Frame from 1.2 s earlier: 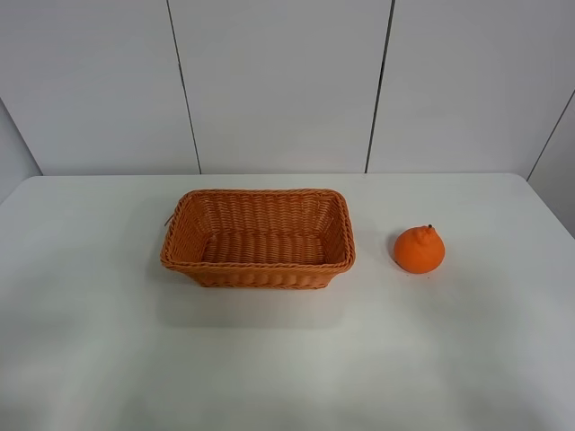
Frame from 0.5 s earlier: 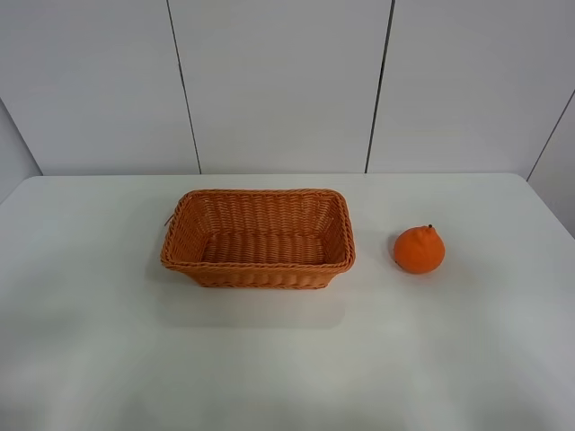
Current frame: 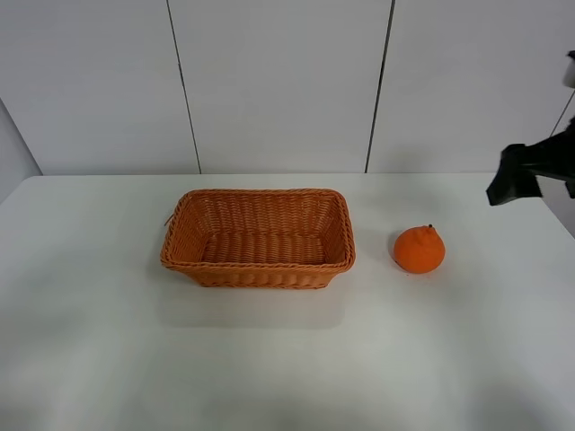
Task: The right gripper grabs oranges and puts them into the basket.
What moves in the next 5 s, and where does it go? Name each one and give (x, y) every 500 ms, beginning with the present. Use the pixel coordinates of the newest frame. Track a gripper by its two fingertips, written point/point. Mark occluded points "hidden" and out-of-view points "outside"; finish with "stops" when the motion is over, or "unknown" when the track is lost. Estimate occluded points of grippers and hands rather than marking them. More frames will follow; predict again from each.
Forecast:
orange: (419, 250) (419, 250) (419, 250) (419, 247) (425, 198) (396, 146) (310, 170) (266, 220) (262, 237) stops
black robot gripper: (491, 204)/(571, 198) (421, 200)/(479, 196) (399, 236)/(451, 231) (407, 249)/(441, 241) (420, 201)/(442, 189) (392, 149)/(413, 135) (307, 173)/(326, 158) (257, 222)/(283, 205) (242, 206)/(291, 183) (284, 157)/(335, 139) (368, 138)/(420, 129)

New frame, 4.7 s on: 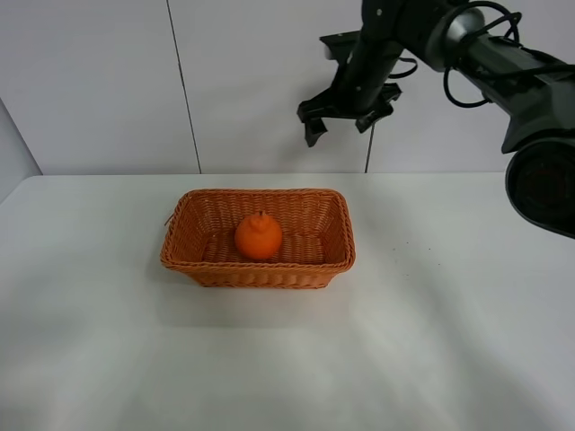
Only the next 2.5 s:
black robot gripper: (311, 146)/(361, 132) (401, 133)/(454, 128) (427, 156)/(480, 151) (482, 232)/(539, 227) (526, 304)/(573, 299) outside

